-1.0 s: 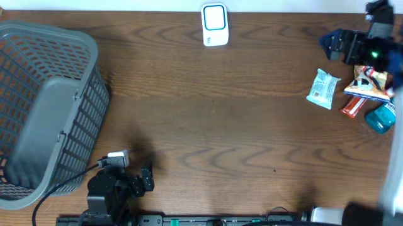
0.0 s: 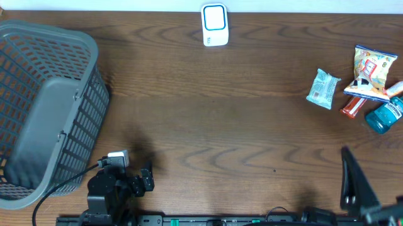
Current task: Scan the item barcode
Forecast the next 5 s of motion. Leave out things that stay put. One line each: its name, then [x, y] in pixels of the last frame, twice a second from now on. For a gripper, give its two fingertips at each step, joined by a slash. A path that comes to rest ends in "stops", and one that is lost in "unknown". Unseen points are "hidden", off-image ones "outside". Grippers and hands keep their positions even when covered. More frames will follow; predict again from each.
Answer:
robot's left gripper: [120, 164]/[150, 163] [120, 164]/[150, 163] [120, 164]/[150, 163] [120, 164]/[150, 163] [120, 164]/[150, 163] [120, 164]/[150, 163] [120, 164]/[150, 163] [120, 164]/[150, 163] [120, 159]/[150, 158] [110, 130]/[142, 130] [109, 128]/[142, 129]
robot's right gripper: [352, 143]/outside [335, 191]/[401, 179] [321, 206]/[382, 189] [301, 135]/[347, 123] [286, 128]/[325, 118] [281, 131]/[315, 124] stops

